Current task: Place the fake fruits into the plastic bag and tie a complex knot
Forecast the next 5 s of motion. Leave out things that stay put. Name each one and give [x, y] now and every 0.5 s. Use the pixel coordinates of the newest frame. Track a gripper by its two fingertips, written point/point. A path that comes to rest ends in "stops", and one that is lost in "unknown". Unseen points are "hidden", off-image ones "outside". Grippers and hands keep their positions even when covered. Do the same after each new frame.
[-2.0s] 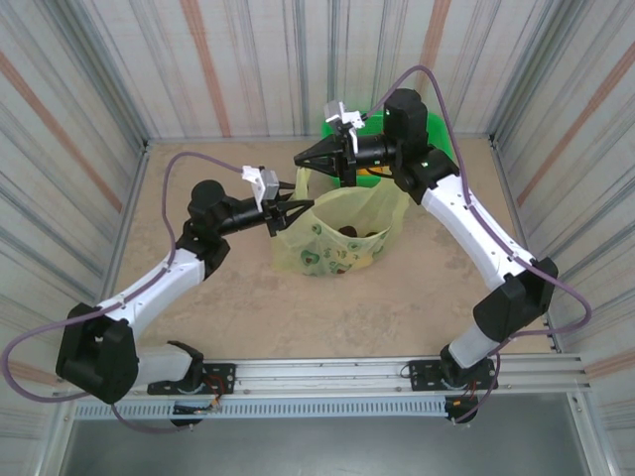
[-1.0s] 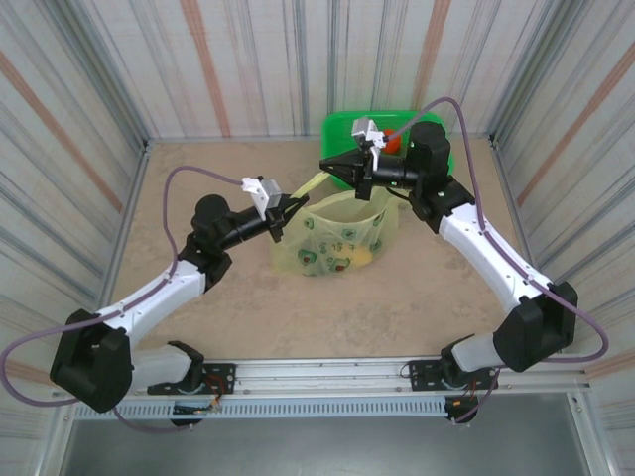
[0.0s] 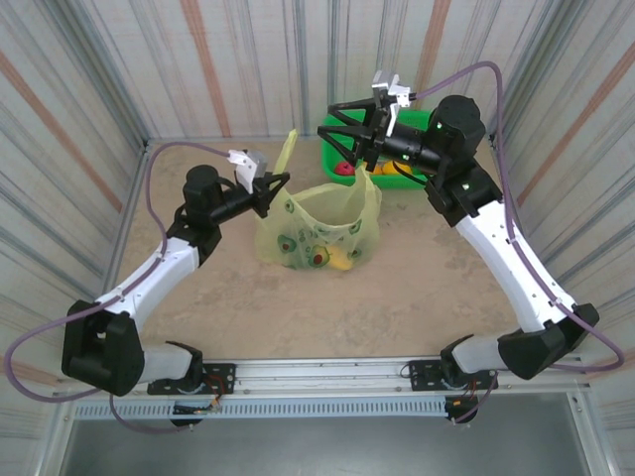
yellow-green plastic bag: [319, 223] [318, 223] [318, 222] [317, 222] [317, 222] [317, 224] [317, 230] [317, 236] [319, 238] stops
robot's left gripper: [288, 176]/[288, 177] [287, 178]/[287, 178] [287, 178]/[287, 178] [289, 179]/[289, 179] [290, 179]/[290, 179] [291, 180]/[291, 180] [305, 180]/[305, 180] [318, 195]/[318, 195] [321, 195]/[323, 199] [323, 199]/[323, 199] [318, 194]/[318, 194]
robot's right gripper: [321, 130]/[331, 111] [372, 192]/[388, 167] [355, 195]/[368, 175] [347, 169]/[349, 166] [349, 169]/[356, 156] [338, 164]/[339, 160] [338, 174]/[338, 174] [330, 186]/[330, 186] [324, 197]/[324, 197] [322, 200]/[322, 198] [326, 206]/[335, 189]

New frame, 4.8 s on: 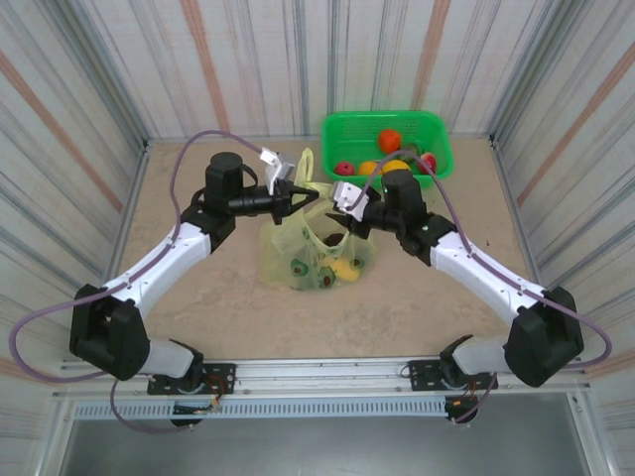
robot's left gripper: [318, 196]/[318, 196] [319, 194]/[319, 194] [319, 193]/[319, 193] [319, 192]/[319, 193] [314, 192]/[320, 201] [285, 202]/[300, 222] [276, 210]/[293, 229] [289, 211]/[289, 211] [299, 212]/[300, 214] [297, 210]/[305, 224] [298, 209]/[306, 224]
robot's right gripper: [327, 214]/[332, 198] [324, 192]/[338, 172] [323, 201]/[338, 180] [323, 195]/[333, 182] [334, 188]/[334, 188] [339, 190]/[339, 190] [342, 188]/[342, 188] [329, 203]/[329, 203] [305, 215]/[305, 215] [305, 220]/[305, 220] [303, 222]/[303, 222]

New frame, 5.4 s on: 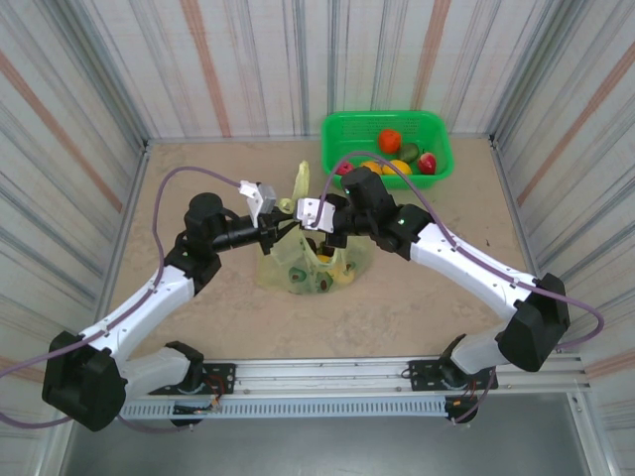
robot's left gripper: [303, 216]/[303, 217] [304, 215]/[304, 216] [305, 218]/[305, 218] [309, 227]/[309, 227] [309, 228]/[309, 228] [305, 219]/[305, 220] [303, 218]/[303, 218] [302, 217]/[303, 219] [300, 218]/[303, 223] [298, 213]/[306, 224] [307, 214]/[307, 215]
robot's right gripper: [301, 224]/[301, 224] [311, 222]/[313, 210] [324, 188]/[332, 175] [311, 178]/[323, 173] [309, 182]/[312, 181] [323, 201]/[323, 201] [314, 240]/[314, 240] [308, 220]/[308, 220] [310, 219]/[310, 219] [307, 225]/[307, 225] [302, 229]/[302, 229]

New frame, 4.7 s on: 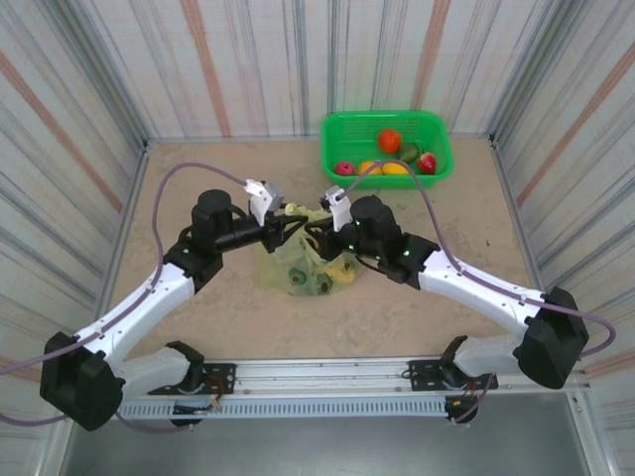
yellow-green plastic bag: [311, 253] [310, 252] [311, 253] [309, 260] [309, 264] [308, 265] [308, 265] [310, 268] [317, 268] stops
robot's left gripper: [300, 210]/[307, 219] [307, 215]/[308, 215] [310, 216]/[310, 216] [311, 228]/[311, 229] [312, 228]/[312, 229] [311, 230]/[311, 230] [311, 230]/[311, 230] [312, 230]/[312, 231] [310, 229]/[311, 234] [296, 215]/[303, 240] [302, 177]/[310, 192]
robot's right gripper: [306, 228]/[306, 228] [299, 233]/[310, 224] [344, 240]/[350, 227] [318, 241]/[321, 215] [305, 245]/[304, 227] [303, 248]/[302, 229] [301, 239]/[301, 236] [305, 237]/[305, 237] [311, 228]/[311, 228] [316, 221]/[316, 221] [319, 225]/[319, 225]

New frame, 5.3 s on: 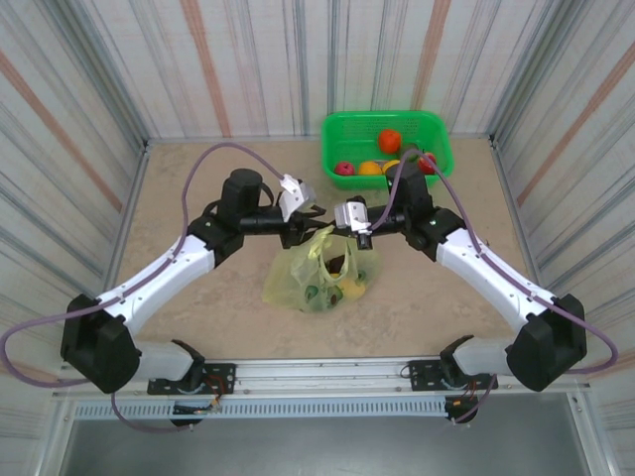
yellow-green plastic bag: [320, 273] [321, 278] [327, 280] [332, 281] [332, 279] [332, 277] stops
robot's left gripper: [325, 215]/[330, 228] [323, 218]/[327, 234] [322, 226]/[327, 247] [325, 241]/[327, 267] [333, 245]/[333, 245] [325, 239]/[325, 239] [323, 239]/[324, 243] [309, 204]/[316, 219] [330, 222]/[334, 241] [336, 225]/[338, 232] [331, 228]/[331, 228]
robot's right gripper: [318, 231]/[318, 231] [319, 238]/[319, 237] [323, 248]/[323, 246] [329, 241]/[329, 240] [329, 238]/[329, 236] [335, 233]/[334, 232] [332, 223]/[332, 223] [329, 224]/[329, 224] [330, 224]/[330, 224] [330, 223]/[330, 223] [337, 236]/[338, 225]

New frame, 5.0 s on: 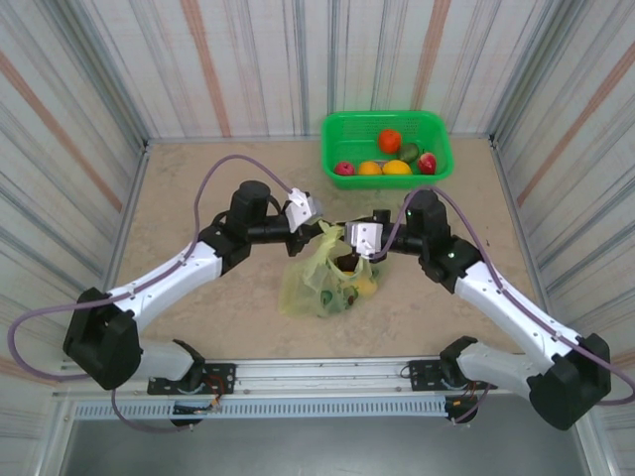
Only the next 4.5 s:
robot's left gripper: [331, 228]/[331, 228] [329, 232]/[329, 232] [328, 237]/[328, 237] [330, 239]/[330, 239] [327, 236]/[327, 236] [308, 217]/[308, 217] [272, 223]/[272, 223] [266, 229]/[271, 230] [231, 219]/[265, 227] [194, 212]/[231, 218]
robot's right gripper: [337, 236]/[338, 225] [359, 243]/[359, 243] [328, 287]/[337, 266] [317, 268]/[330, 248] [332, 256]/[332, 256] [377, 249]/[377, 249] [405, 256]/[405, 256] [409, 259]/[418, 262] [398, 225]/[436, 224] [420, 196]/[458, 202]

